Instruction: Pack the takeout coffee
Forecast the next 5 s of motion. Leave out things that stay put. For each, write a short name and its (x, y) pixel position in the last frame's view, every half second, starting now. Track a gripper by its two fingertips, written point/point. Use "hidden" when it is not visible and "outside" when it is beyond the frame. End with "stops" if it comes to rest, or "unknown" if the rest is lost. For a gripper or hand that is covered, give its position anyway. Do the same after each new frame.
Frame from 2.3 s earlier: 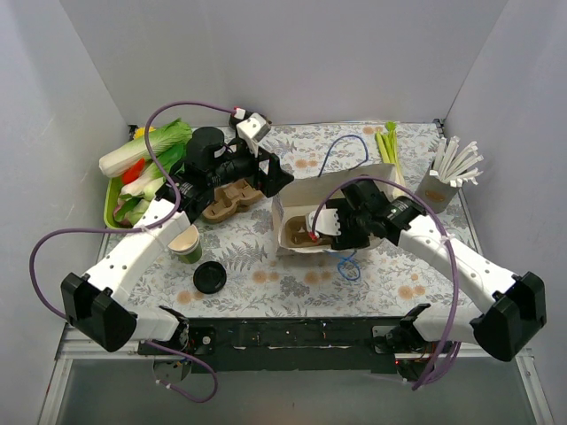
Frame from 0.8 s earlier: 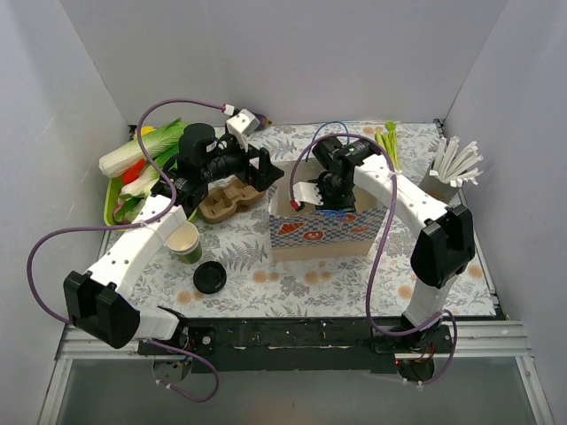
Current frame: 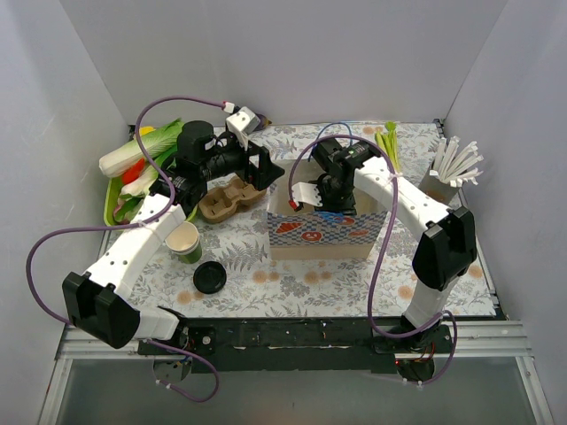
checkered paper bag with blue handles: (326, 209) (326, 209) (326, 210) (326, 211) (327, 212) (327, 212) (327, 212) (327, 212) (327, 212) (328, 215) (330, 221)
robot's left gripper: (262, 150)/(285, 170) (261, 147)/(284, 168) (261, 144)/(284, 166) (262, 145)/(284, 167) (262, 145)/(284, 167) (262, 145)/(285, 167) (262, 145)/(285, 167) (263, 145)/(285, 168) (278, 168)/(294, 190) (292, 170)/(304, 192) (297, 158)/(307, 186)
robot's right gripper: (342, 226)/(336, 203) (342, 227)/(337, 204) (342, 227)/(336, 203) (344, 231)/(338, 203) (344, 227)/(339, 199) (345, 223)/(341, 194) (345, 221)/(342, 191) (345, 220)/(342, 188) (346, 227)/(346, 195) (350, 236)/(350, 204) (352, 241)/(352, 209)

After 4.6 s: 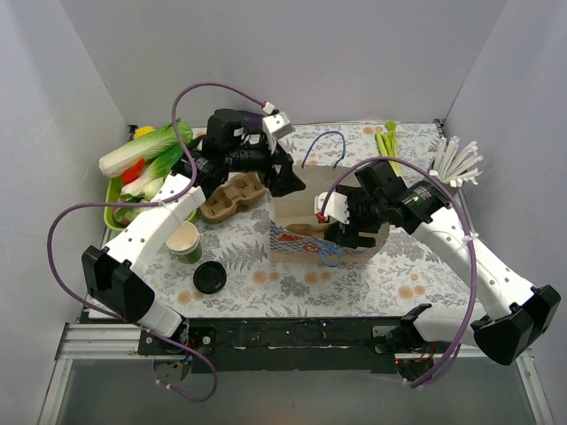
checkered paper bag with blue handles: (328, 215) (331, 223) (335, 230) (334, 234) (334, 232) (335, 230) (334, 228) (332, 226) (327, 223) (320, 222) (317, 221)
green coffee cup with black lid: (338, 234) (340, 240) (342, 246) (342, 241) (342, 239) (342, 238) (341, 235) (340, 230) (338, 224) (336, 217) (335, 213)
robot's left gripper: (294, 163)/(306, 185) (302, 169)/(309, 192) (314, 196)/(314, 197) (307, 206)/(307, 207) (308, 205)/(309, 207) (308, 205)/(309, 206) (309, 204)/(309, 205) (308, 202)/(308, 203) (305, 197)/(305, 199) (300, 190)/(300, 191) (299, 189)/(299, 190)
robot's right gripper: (351, 239)/(351, 207) (353, 242)/(353, 210) (357, 255)/(355, 223) (354, 257)/(347, 226) (346, 244)/(340, 218) (345, 243)/(341, 226) (342, 234)/(340, 220) (337, 224)/(336, 214) (333, 223)/(332, 213) (334, 212)/(334, 203) (333, 208)/(334, 199)

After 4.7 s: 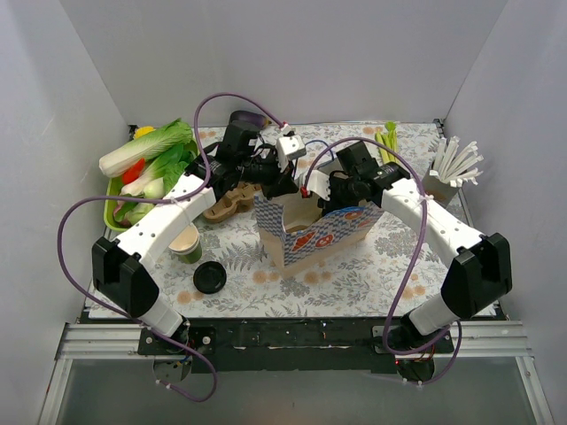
checkered paper bag with blue handles: (317, 221) (317, 221) (316, 221) (317, 221) (319, 221) (319, 221) (317, 223) (327, 228) (335, 231) (332, 228) (332, 226)
green coffee cup with black lid: (335, 213) (335, 213) (335, 212) (335, 212) hidden hidden (336, 227) (340, 232) (343, 236) (340, 233) (338, 229)
robot's left gripper: (298, 189)/(299, 191) (298, 189)/(299, 191) (298, 190)/(299, 192) (298, 190)/(298, 191) (297, 189)/(298, 191) (296, 180)/(301, 190) (292, 169)/(302, 188) (309, 194)/(310, 195) (319, 198)/(319, 200) stops
robot's right gripper: (334, 209)/(335, 199) (333, 208)/(334, 199) (334, 206)/(335, 196) (333, 207)/(334, 200) (334, 203)/(334, 203) (335, 190)/(335, 190) (346, 204)/(347, 202) (360, 238)/(363, 220) (352, 247)/(355, 216) (344, 233)/(343, 219) (342, 228)/(342, 221)

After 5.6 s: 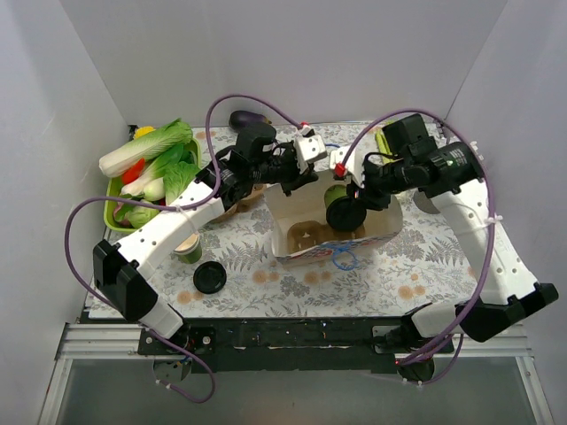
checkered paper bag with blue handles: (333, 218) (328, 210) (329, 200) stops
green coffee cup with black lid: (343, 208) (341, 194) (337, 225) (338, 266) (341, 278) (341, 283) (338, 274) (335, 263) stops
robot's left gripper: (317, 176)/(318, 178) (318, 159)/(319, 161) (315, 135)/(331, 156) (292, 85)/(319, 110) (284, 100)/(312, 124) (284, 107)/(311, 129) (283, 109)/(310, 132) (284, 109)/(311, 132) (283, 113)/(310, 135) stops
robot's right gripper: (351, 205)/(351, 197) (356, 196)/(357, 186) (356, 221)/(357, 211) (349, 264)/(349, 257) (345, 269)/(346, 263) (345, 274)/(345, 269) (341, 271)/(342, 259) (342, 269)/(347, 241) (335, 266)/(345, 241) stops

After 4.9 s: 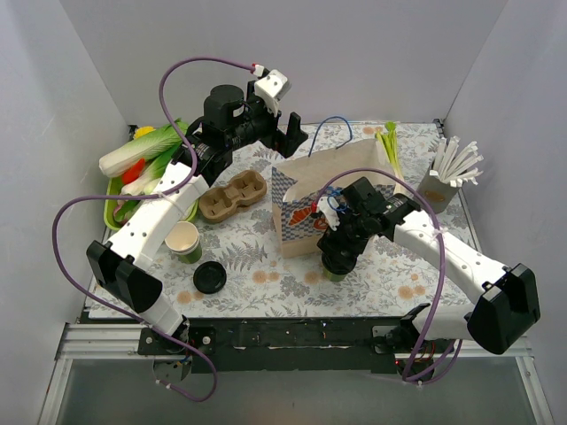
checkered paper bag with blue handles: (331, 197) (331, 197) (330, 198) (329, 199) (327, 201) (335, 206) (343, 219) (347, 230) (346, 223) (347, 231) (349, 240)
green coffee cup with black lid: (337, 263) (339, 262) (341, 255) (362, 215) (358, 185) (353, 182) (355, 223) (363, 232) hidden hidden hidden
brown cardboard cup carrier: hidden hidden hidden hidden hidden (325, 221) (327, 231) stops
robot's left gripper: (281, 113)/(308, 135) (281, 114)/(308, 135) (282, 122)/(307, 145) (294, 152)/(312, 169) (308, 167)/(309, 168) (312, 176)/(313, 177) (311, 164)/(321, 187) (291, 131)/(311, 154) (295, 163)/(313, 175) (300, 179)/(311, 192) (296, 189)/(306, 201)
robot's right gripper: (333, 267)/(345, 243) (335, 267)/(346, 244) (343, 263)/(349, 234) (376, 220)/(389, 179) (360, 196)/(377, 163) (353, 192)/(364, 156) (364, 241)/(364, 206) (376, 254)/(371, 220) (368, 245)/(361, 212) (372, 252)/(364, 220) (372, 251)/(367, 218)

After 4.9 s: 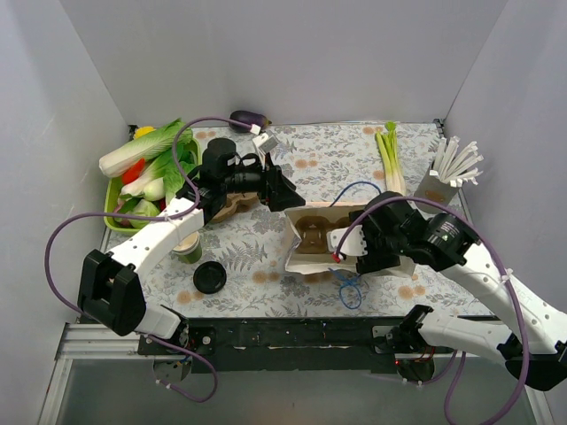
checkered paper bag with blue handles: (349, 240) (350, 240) (349, 237) (348, 232) (345, 226) (341, 220) (336, 217) stops
robot's left gripper: (296, 188)/(305, 201) (296, 187)/(305, 200) (295, 185)/(304, 200) (294, 185)/(303, 200) (294, 186)/(303, 200) (291, 184)/(302, 198) (275, 175)/(289, 187) (266, 171)/(281, 183) (269, 171)/(284, 187) (268, 162)/(284, 180) (268, 164)/(284, 181)
robot's right gripper: (376, 251)/(371, 219) (359, 258)/(355, 227) (358, 248)/(358, 217) (355, 243)/(353, 213) (357, 243)/(354, 213) (353, 241)/(349, 212) (355, 229)/(350, 202) stops

